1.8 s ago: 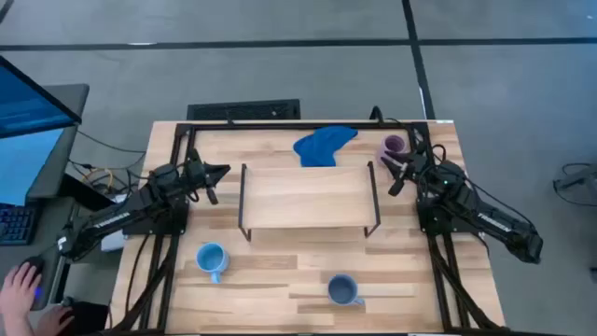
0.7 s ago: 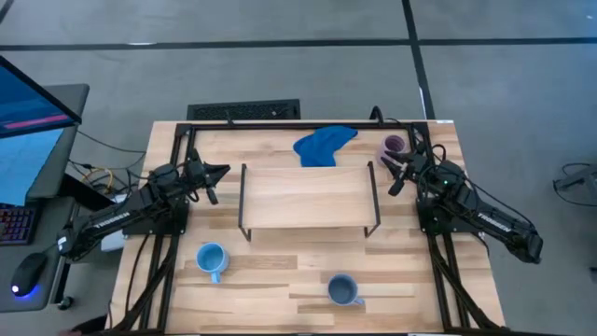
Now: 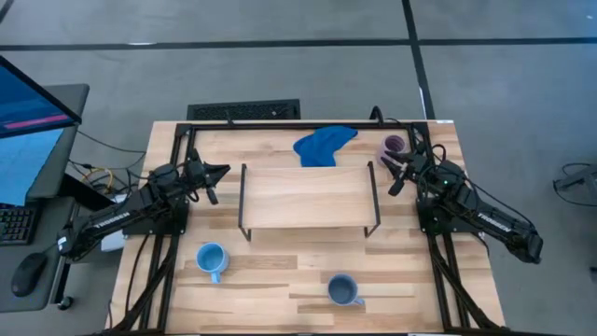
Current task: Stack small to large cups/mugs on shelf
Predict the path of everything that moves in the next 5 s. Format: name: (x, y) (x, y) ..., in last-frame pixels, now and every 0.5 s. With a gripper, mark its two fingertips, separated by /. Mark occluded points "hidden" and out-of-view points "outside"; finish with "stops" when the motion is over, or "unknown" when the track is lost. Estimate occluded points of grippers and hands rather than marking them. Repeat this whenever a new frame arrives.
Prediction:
robot's right gripper: (381, 157)/(384, 151) (381, 157)/(384, 151) (380, 157)/(384, 151) (381, 157)/(384, 151) (381, 157)/(384, 151) (381, 157)/(384, 151) (381, 157)/(384, 151) (381, 157)/(384, 151) (398, 139)/(402, 132) (406, 115)/(413, 109) (419, 120)/(425, 115)

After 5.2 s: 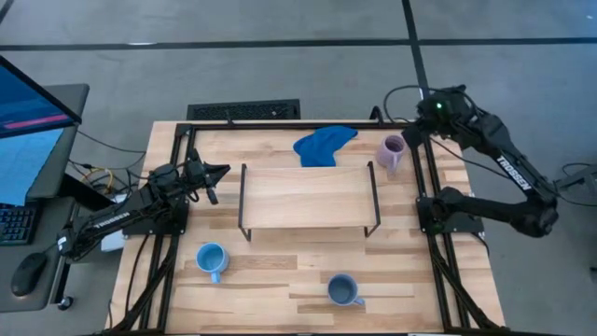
purple ribbed mug: (391, 152) (391, 152) (391, 152) (391, 152) (391, 152) (391, 152) (391, 152) (391, 152) (390, 150) (390, 147) (389, 135)
robot's right gripper: (414, 119)/(421, 114) (405, 122)/(412, 120) (400, 134)/(407, 131) (394, 139)/(401, 136) (394, 138)/(400, 135) (397, 138)/(403, 135) (396, 139)/(402, 136) (396, 146)/(401, 143) (397, 142)/(398, 141) (398, 138)/(400, 137) (399, 126)/(401, 125)

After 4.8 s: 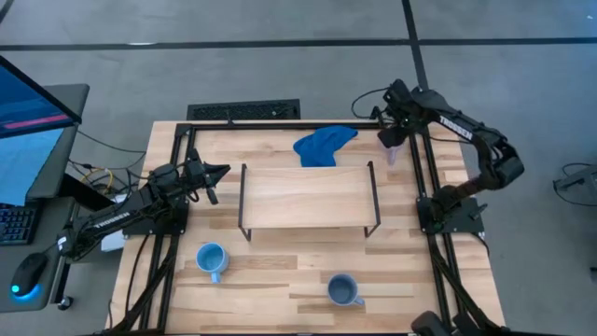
purple ribbed mug: (391, 144) (386, 121) (375, 122) (362, 136) (348, 164) (351, 179) (353, 189) (352, 193) stops
robot's right gripper: (399, 133)/(401, 132) (398, 112)/(400, 111) (392, 101)/(394, 100) (373, 128)/(375, 126) (360, 151)/(362, 150) (363, 165)/(365, 164) (366, 179)/(367, 178) (364, 180)/(366, 179) (362, 184)/(364, 182) stops

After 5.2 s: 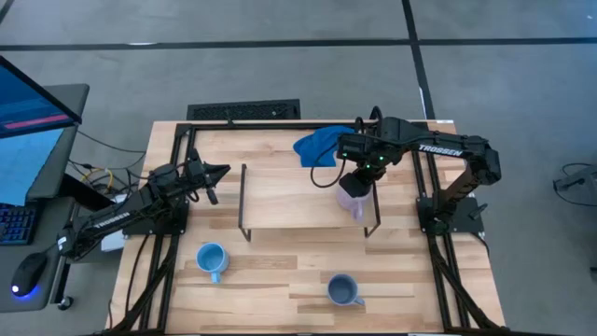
robot's right gripper: (362, 184)/(365, 181) (362, 183)/(365, 181) (362, 185)/(365, 182) (362, 185)/(365, 182) (360, 186)/(366, 181) (355, 177)/(365, 170) (350, 161)/(360, 154) (352, 107)/(363, 96) (362, 98)/(372, 83) (393, 129)/(398, 112) (397, 172)/(398, 157)

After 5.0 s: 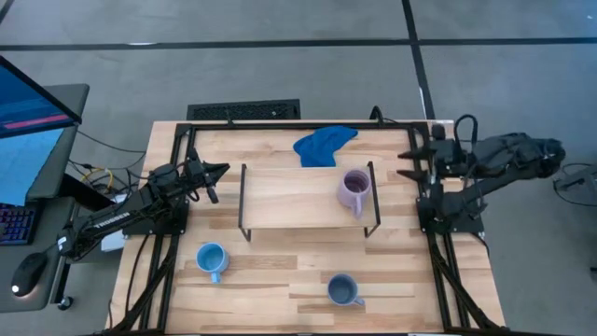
robot's right gripper: (397, 172)/(398, 157) (388, 182)/(391, 167) (400, 191)/(399, 175) (392, 205)/(389, 189) (379, 222)/(375, 206) (377, 251)/(372, 235) (365, 273)/(362, 256) (357, 285)/(357, 270) (349, 292)/(349, 277) (345, 277)/(349, 266) (348, 286)/(351, 279)

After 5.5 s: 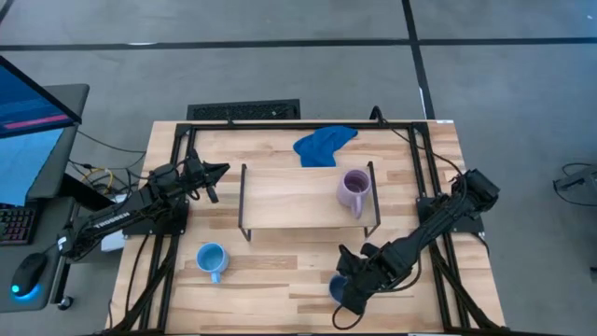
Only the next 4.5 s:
gray-blue mug: (344, 288) (345, 287) (345, 287) (345, 289) (344, 290) (346, 290) (347, 290) (345, 293) (347, 285) (334, 245)
robot's right gripper: (348, 286)/(351, 280) (351, 277)/(354, 271) (348, 276)/(351, 270) (348, 280)/(351, 274) (349, 283)/(351, 277) (348, 282)/(350, 278) (349, 282)/(349, 281) (346, 284)/(347, 283) (351, 271)/(352, 270) (341, 234)/(341, 234)

